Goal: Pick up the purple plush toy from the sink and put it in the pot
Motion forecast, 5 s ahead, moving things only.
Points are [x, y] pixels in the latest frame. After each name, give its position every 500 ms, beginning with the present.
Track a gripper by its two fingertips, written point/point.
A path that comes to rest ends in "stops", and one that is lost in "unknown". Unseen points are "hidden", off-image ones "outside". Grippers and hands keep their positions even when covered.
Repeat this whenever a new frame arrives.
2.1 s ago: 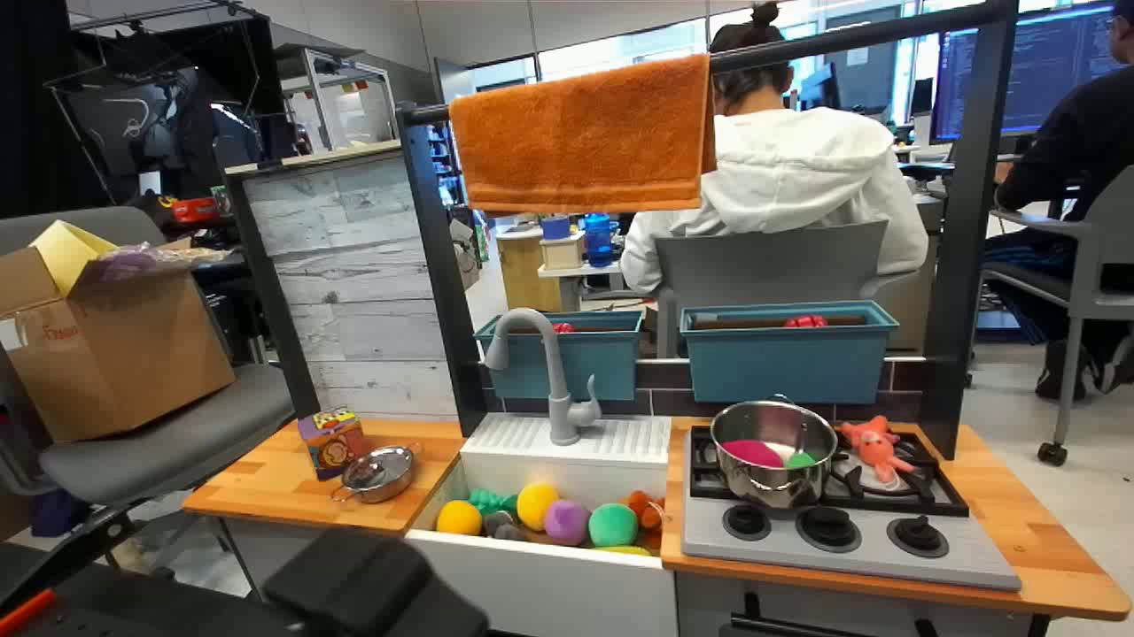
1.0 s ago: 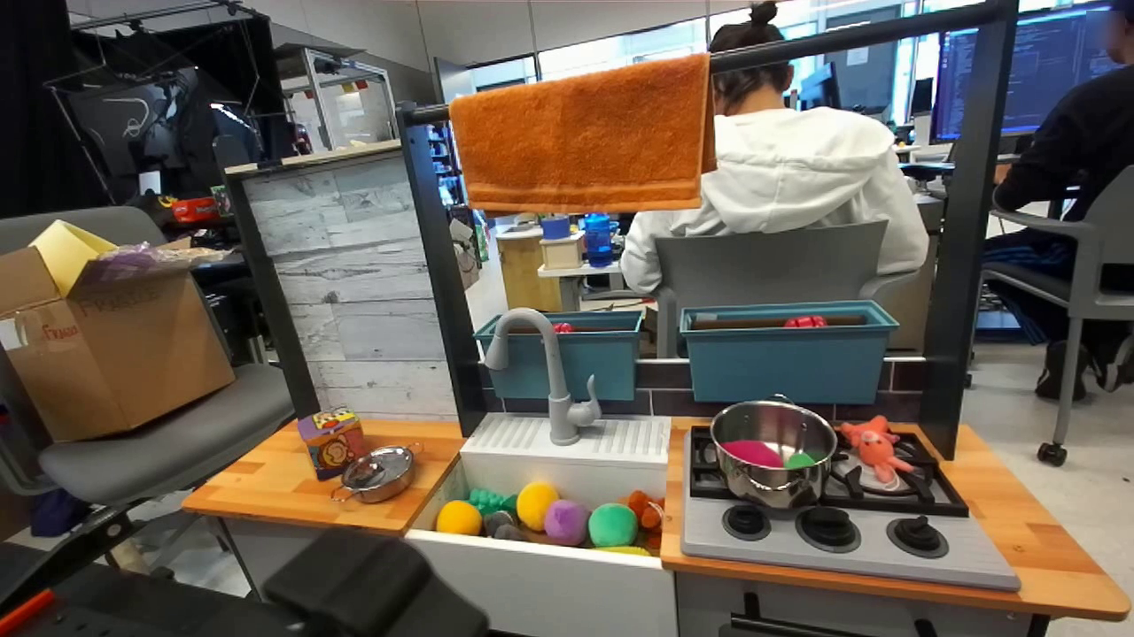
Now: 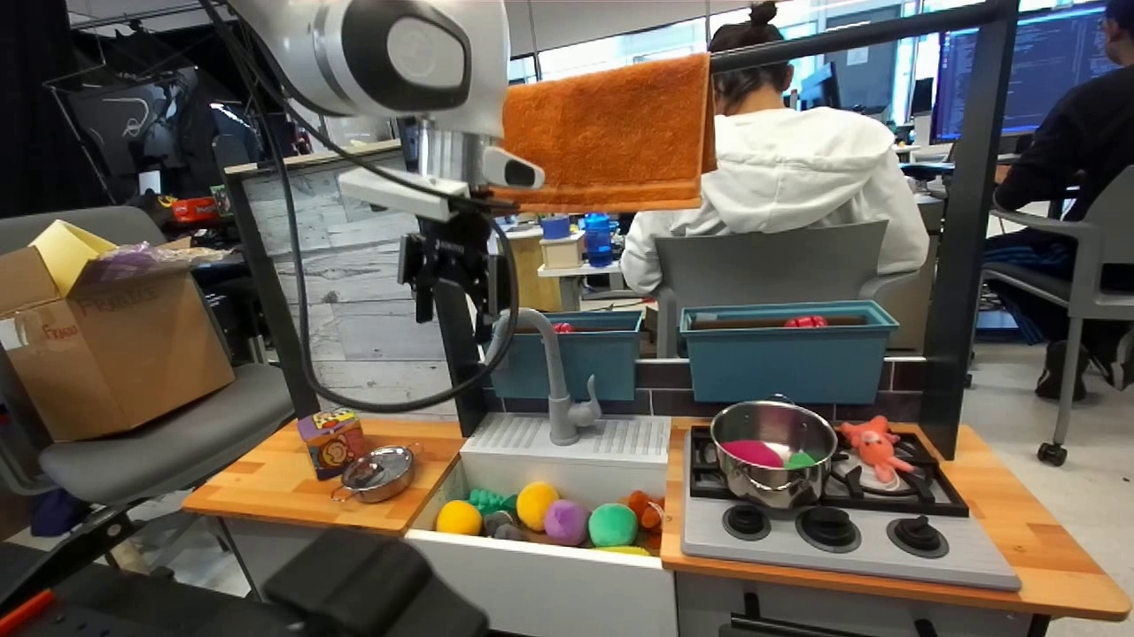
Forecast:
gripper: [483, 341]/[428, 322] [501, 444]/[460, 414] [531, 478]/[511, 439] [534, 532]/[528, 490] [563, 531]/[565, 490] [569, 526]/[576, 487] [558, 527]/[570, 488] [543, 515]/[551, 495] [533, 558]/[533, 557] [569, 557]/[577, 540] [585, 550]/[600, 514]

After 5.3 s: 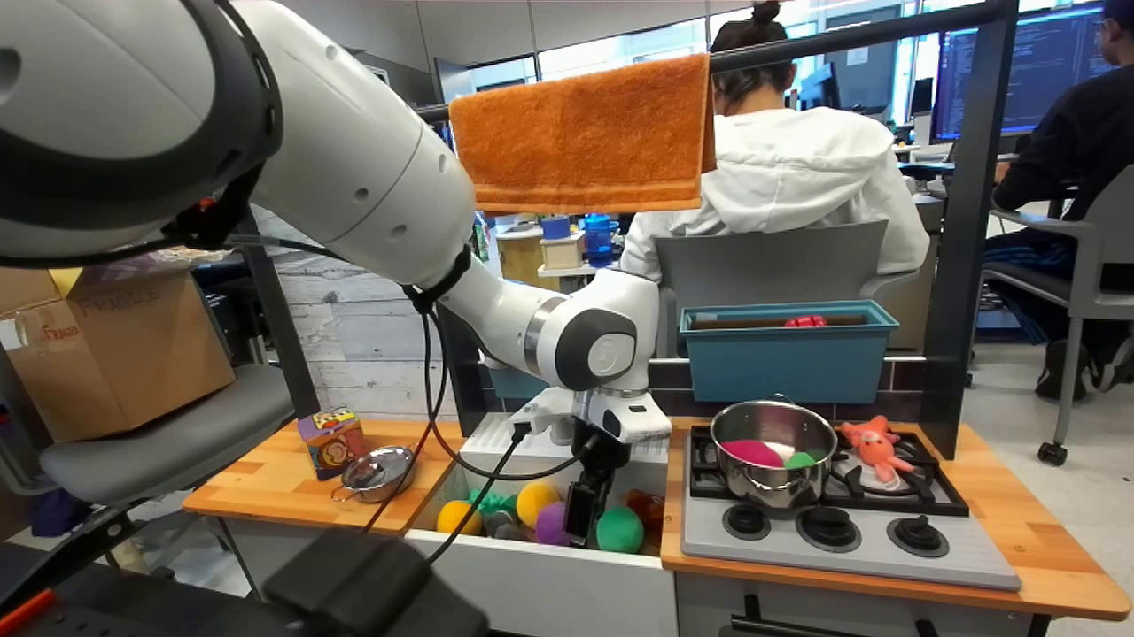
purple plush toy: [558, 524] [560, 527] [558, 529] [567, 527] [578, 524] [624, 461] [675, 405] [703, 391] [723, 395] [749, 393] [773, 400]
gripper: [580, 555]/[596, 519] [549, 541]/[570, 506] [545, 539]/[566, 506] [552, 527]/[560, 514] [575, 520]/[576, 517] [619, 450]/[620, 448] [680, 397]/[680, 394] [702, 359]/[703, 356] [717, 405]/[718, 401] [747, 404]/[750, 400] [765, 377]/[768, 373]

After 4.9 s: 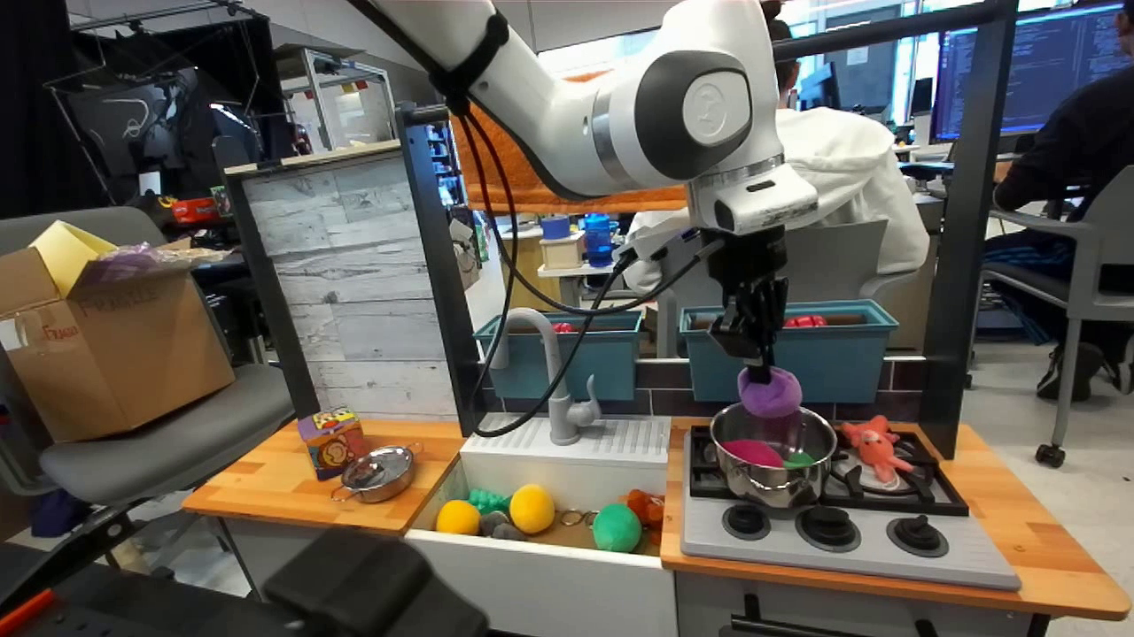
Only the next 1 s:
purple plush toy: [769, 391] [782, 423] [790, 442]
gripper: [763, 380]/[766, 377] [752, 399]/[762, 382] [723, 406]/[742, 372]

